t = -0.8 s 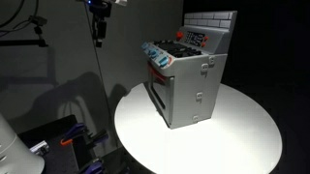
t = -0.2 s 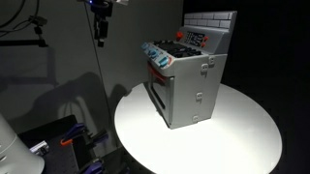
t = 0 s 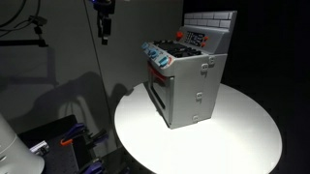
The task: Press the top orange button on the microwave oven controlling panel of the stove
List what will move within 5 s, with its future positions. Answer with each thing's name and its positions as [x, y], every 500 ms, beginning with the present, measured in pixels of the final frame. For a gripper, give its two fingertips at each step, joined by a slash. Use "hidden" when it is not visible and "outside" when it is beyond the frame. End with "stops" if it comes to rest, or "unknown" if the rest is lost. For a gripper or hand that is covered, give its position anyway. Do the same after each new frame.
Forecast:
gripper: [103, 45]/[100, 38] [120, 36]/[116, 30] [142, 30]/[139, 27] [159, 29]/[156, 27] [165, 30]/[162, 29] [165, 30]/[163, 29] [178, 27]/[176, 24] [192, 29]/[191, 26] [200, 36]/[199, 33] [201, 39]/[201, 36] [203, 41]/[202, 38]

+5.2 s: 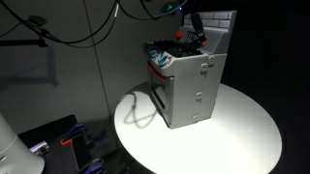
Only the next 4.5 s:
gripper: [204, 41]/[203, 38] [203, 42]/[203, 39] [205, 42]/[204, 38] [205, 42]/[205, 39] [205, 42]/[204, 38] [199, 35]/[198, 32] [186, 32]/[184, 30] [170, 28]/[166, 27] [152, 22]/[147, 22] [135, 18]/[130, 18]

